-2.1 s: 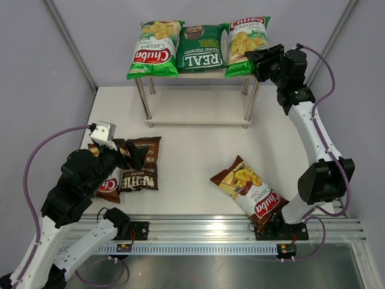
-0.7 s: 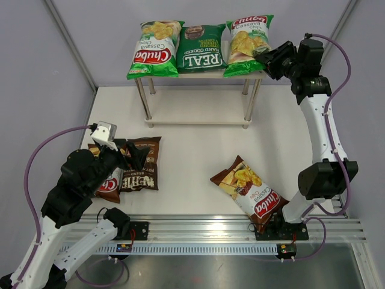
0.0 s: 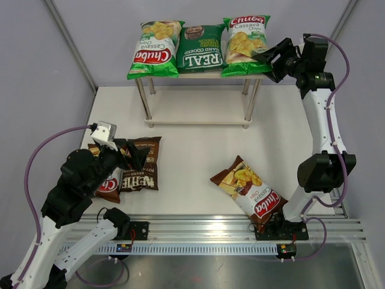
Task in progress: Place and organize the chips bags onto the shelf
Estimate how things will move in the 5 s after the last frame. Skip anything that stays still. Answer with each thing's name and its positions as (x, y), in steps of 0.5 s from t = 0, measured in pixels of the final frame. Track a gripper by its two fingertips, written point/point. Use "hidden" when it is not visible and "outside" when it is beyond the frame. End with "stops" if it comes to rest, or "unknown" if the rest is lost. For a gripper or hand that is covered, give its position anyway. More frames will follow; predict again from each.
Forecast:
brown Chuba chips bag: (251, 192) (251, 192) (251, 192) (251, 192) (251, 192) (249, 192) (219, 169) (202, 145) stops
robot's left gripper: (127, 140)/(149, 146) (130, 139)/(152, 145) (161, 157)/(177, 155) (199, 175)/(211, 172) (219, 183)/(229, 178) (231, 181)/(232, 179) (200, 162)/(200, 162) (174, 142)/(174, 142) stops
robot's right gripper: (255, 58)/(261, 70) (264, 57)/(274, 72) (279, 101)/(295, 113) (259, 136)/(267, 146) (256, 137)/(263, 144) (255, 138)/(262, 144) (250, 144)/(256, 152) (243, 154)/(242, 162) (228, 161)/(225, 159) (230, 153)/(231, 150) (235, 150)/(239, 149)

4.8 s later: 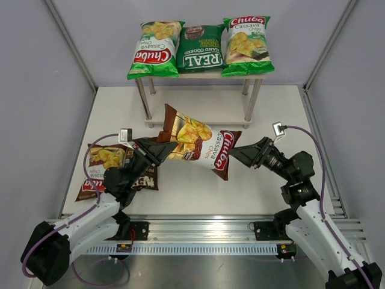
brown Chuba chips bag: (199, 141) (205, 142) (211, 143) (213, 143) (212, 138) (215, 129) (217, 112) (222, 101) (230, 101) (230, 102) (229, 105)
robot's left gripper: (176, 141)/(176, 141) (176, 141)/(175, 141) (184, 137)/(183, 137) (188, 136)/(185, 139) (164, 139)/(169, 138) (137, 139)/(156, 136) (123, 147)/(145, 151) (126, 152)/(149, 156) stops
robot's right gripper: (229, 150)/(232, 149) (232, 150)/(234, 150) (237, 155)/(229, 150) (235, 155)/(232, 153) (229, 151)/(228, 151) (228, 136)/(229, 139) (225, 113)/(226, 117) (228, 109)/(229, 114) (234, 111)/(234, 116) (236, 111)/(236, 119) (239, 109)/(239, 121)

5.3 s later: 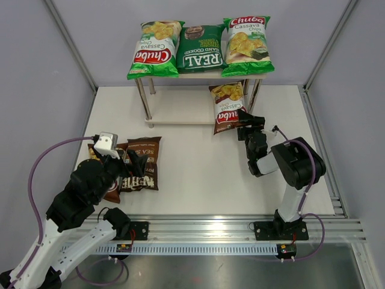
robot's right gripper: (240, 110)/(239, 122) (240, 108)/(237, 116) (244, 111)/(241, 117) (245, 114)/(241, 121) (247, 112)/(240, 124) (245, 115)/(238, 127) (245, 115)/(240, 130) (242, 121)/(238, 136) (237, 116)/(233, 131) (236, 108)/(230, 122) (238, 108)/(232, 123)

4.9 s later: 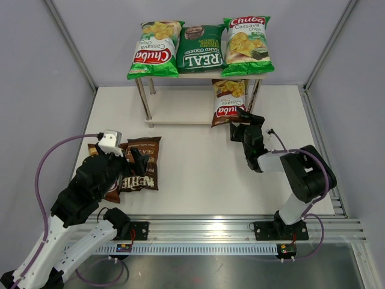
brown Chuba chips bag: (102, 172) (102, 172) (102, 172) (103, 172) (103, 169) (101, 165) (99, 160) (106, 154) (133, 144) (168, 144) (181, 146)
robot's left gripper: (126, 151)/(148, 154) (115, 152)/(138, 149) (92, 157)/(113, 146) (84, 171)/(99, 155) (96, 165)/(100, 160) (95, 155)/(95, 155) (97, 149)/(97, 149) (101, 142)/(101, 142) (134, 131)/(134, 131) (165, 136)/(165, 136) (176, 136)/(177, 136)
robot's right gripper: (238, 108)/(232, 123) (238, 115)/(237, 131) (232, 134)/(242, 142) (215, 160)/(225, 159) (217, 160)/(226, 156) (216, 160)/(226, 157) (214, 158)/(224, 157) (209, 154)/(215, 156) (194, 148)/(200, 151) (192, 148)/(197, 147) (196, 147)/(198, 145)

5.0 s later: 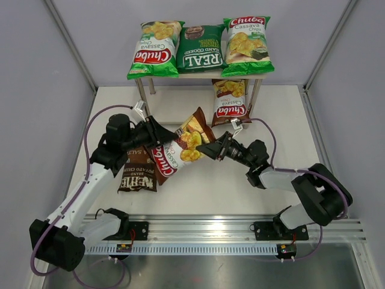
brown Chuba chips bag: (182, 146) (192, 159) (199, 174) (197, 175) (182, 147) (168, 121) (182, 127) (190, 130) (194, 142) (191, 128) (189, 114)
robot's left gripper: (175, 137)/(178, 136) (172, 139)/(181, 150) (193, 162)/(192, 178) (194, 167)/(195, 170) (173, 142)/(175, 144) (158, 125)/(159, 125) (171, 128)/(170, 127) (179, 132)/(179, 131) (165, 146)/(170, 143) (123, 143)/(142, 139) (105, 159)/(127, 154)
robot's right gripper: (197, 147)/(198, 146) (208, 159)/(210, 156) (214, 171)/(215, 167) (215, 176)/(219, 161) (223, 163)/(233, 151) (207, 171)/(206, 164) (197, 166)/(195, 156) (199, 158)/(199, 152) (206, 164)/(206, 163) (203, 161)/(204, 161) (188, 129)/(189, 131)

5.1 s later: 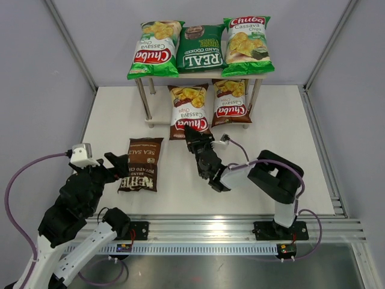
brown Chuba chips bag: (189, 112) (190, 100) (196, 98) (198, 100) stops
robot's left gripper: (103, 159)/(126, 155) (100, 159)/(123, 156) (103, 158)/(125, 155) (104, 158)/(126, 155) (104, 158)/(126, 155) (104, 158)/(126, 155) (104, 158)/(126, 155) (104, 158)/(127, 155) (105, 157)/(128, 152) (99, 156)/(122, 147) (105, 158)/(124, 147)
robot's right gripper: (187, 126)/(187, 128) (189, 106)/(190, 109) (193, 109)/(194, 111) (198, 112)/(198, 115) (197, 112)/(199, 122) (198, 118)/(200, 126) (199, 115)/(199, 119) (198, 110)/(199, 121) (197, 115)/(200, 131) (209, 134)/(216, 145) (197, 154)/(207, 156)

